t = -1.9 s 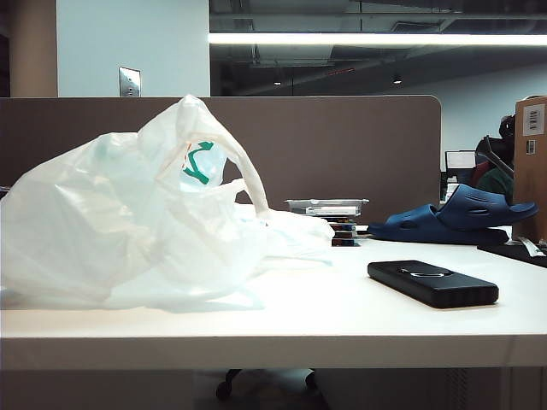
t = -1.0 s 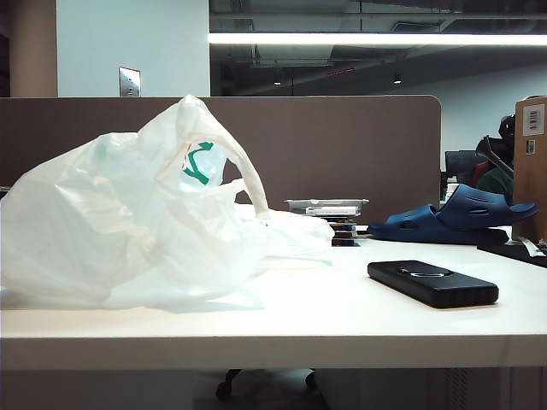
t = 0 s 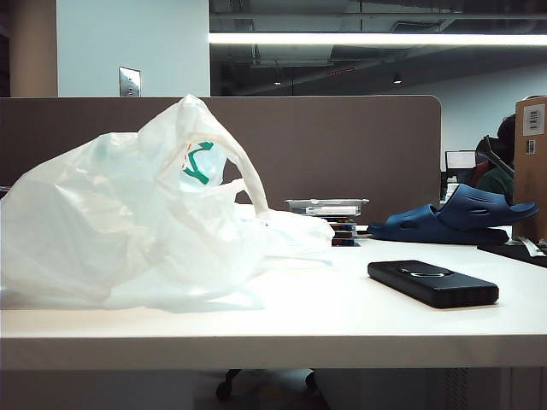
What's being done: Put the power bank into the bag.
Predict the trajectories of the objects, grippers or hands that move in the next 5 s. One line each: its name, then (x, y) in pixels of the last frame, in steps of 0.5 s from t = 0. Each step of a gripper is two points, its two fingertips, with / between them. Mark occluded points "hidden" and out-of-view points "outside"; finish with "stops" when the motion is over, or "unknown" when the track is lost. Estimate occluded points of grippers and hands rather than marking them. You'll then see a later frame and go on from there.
robot's right gripper: outside outside outside outside (456, 115)/(457, 115) (445, 145)/(449, 146) (417, 158)/(443, 164) (392, 196)/(458, 210) (377, 231)/(440, 242) (379, 242)/(443, 249) (385, 264)/(450, 269)

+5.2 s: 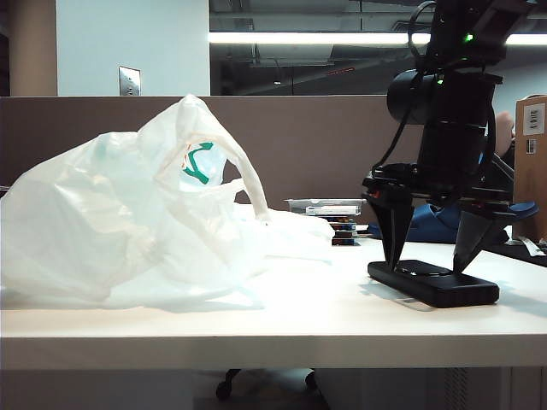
black power bank: (432, 283) (432, 283) (432, 283) (432, 283) (437, 283) (439, 282) (440, 260) (436, 239) (429, 219) (423, 216) (424, 217)
robot's left gripper: outside outside outside outside outside outside outside outside outside (198, 75)/(239, 79) (194, 108)/(231, 126)
robot's right gripper: (388, 269)/(454, 273) (389, 282)/(455, 286) (384, 282)/(450, 286) (391, 286)/(458, 288) (401, 286)/(452, 287) (401, 283)/(452, 285) (401, 260)/(451, 261) (399, 239)/(449, 241) (389, 214)/(438, 217) stops

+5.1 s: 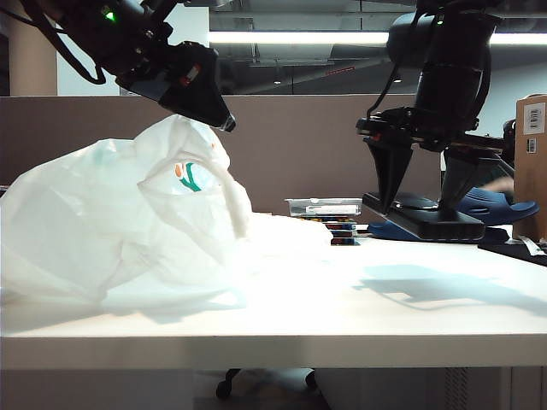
black power bank: (424, 217) (425, 217) (425, 218) (419, 216) (396, 206) (391, 204) (391, 204) (390, 204) (384, 201) (352, 198) (322, 190)
white plastic bag: (144, 224) (143, 222) (137, 225) (132, 225) (133, 222) (133, 222) (132, 222) (134, 223) (161, 225) (220, 218) (255, 218)
robot's left gripper: (196, 109)/(233, 127) (212, 114)/(248, 137) (189, 124)/(224, 158) (191, 141)/(192, 141) (231, 122)/(233, 124) (193, 104)/(225, 147) (171, 107)/(195, 151) (156, 134)/(168, 162) (193, 156)/(195, 158) (232, 139)/(234, 141) (267, 123)/(268, 123)
robot's right gripper: (385, 212)/(433, 217) (384, 212)/(432, 217) (387, 213)/(435, 219) (384, 213)/(432, 219) (354, 193)/(401, 214) (351, 191)/(397, 212) (352, 191)/(398, 213) (352, 191)/(398, 213) (346, 186)/(391, 211) (315, 182)/(360, 210) (286, 170)/(327, 199)

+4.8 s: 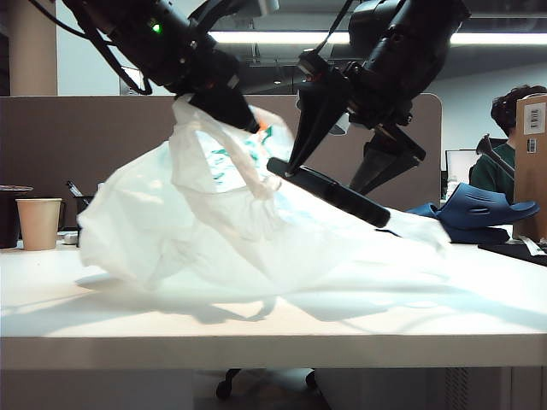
black power bank: (328, 192) (314, 186) (301, 184) (292, 180) hidden hidden hidden hidden hidden hidden hidden
white plastic bag: (244, 216) (269, 219) (253, 220) (229, 212) (222, 206) (221, 215) (215, 218) (211, 223) (217, 230) (234, 226) (263, 217)
robot's left gripper: (254, 128)/(256, 129) (276, 118)/(278, 118) (291, 106)/(292, 106) (292, 103)/(294, 103) (294, 92)/(295, 92) (287, 108)/(289, 108) (278, 117)/(280, 118) (269, 128)/(271, 129) (258, 107)/(267, 111) (251, 115)/(260, 119) (250, 112)/(259, 116)
robot's right gripper: (292, 173)/(334, 203) (282, 166)/(321, 195) (271, 174)/(308, 198) (264, 163)/(299, 187) (261, 182)/(297, 206) (266, 200)/(305, 225) (262, 243)/(303, 263) (269, 259)/(312, 273) (264, 265)/(323, 284) (290, 266)/(351, 275) (330, 262)/(391, 260)

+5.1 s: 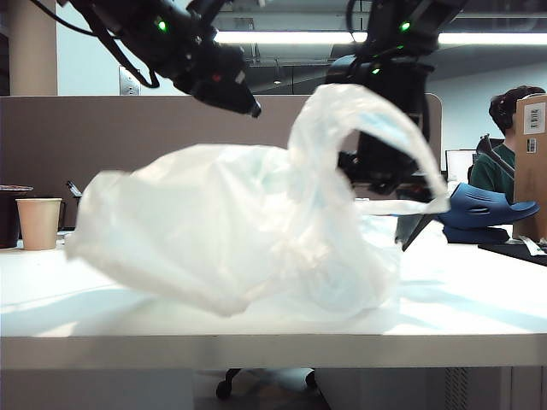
white plastic bag: (267, 215) (295, 195) (316, 179) (315, 183) (259, 214) (248, 222) stops
robot's left gripper: (250, 108)/(258, 112) (239, 85)/(248, 90) (222, 38)/(232, 42) (217, 37)/(227, 41) (183, 35)/(194, 41) outside outside outside stops
robot's right gripper: (334, 258)/(395, 257) (360, 213)/(421, 213) (383, 187)/(445, 187) (398, 150)/(460, 150) (409, 111)/(472, 110) (452, 42)/(508, 43) outside outside outside stops

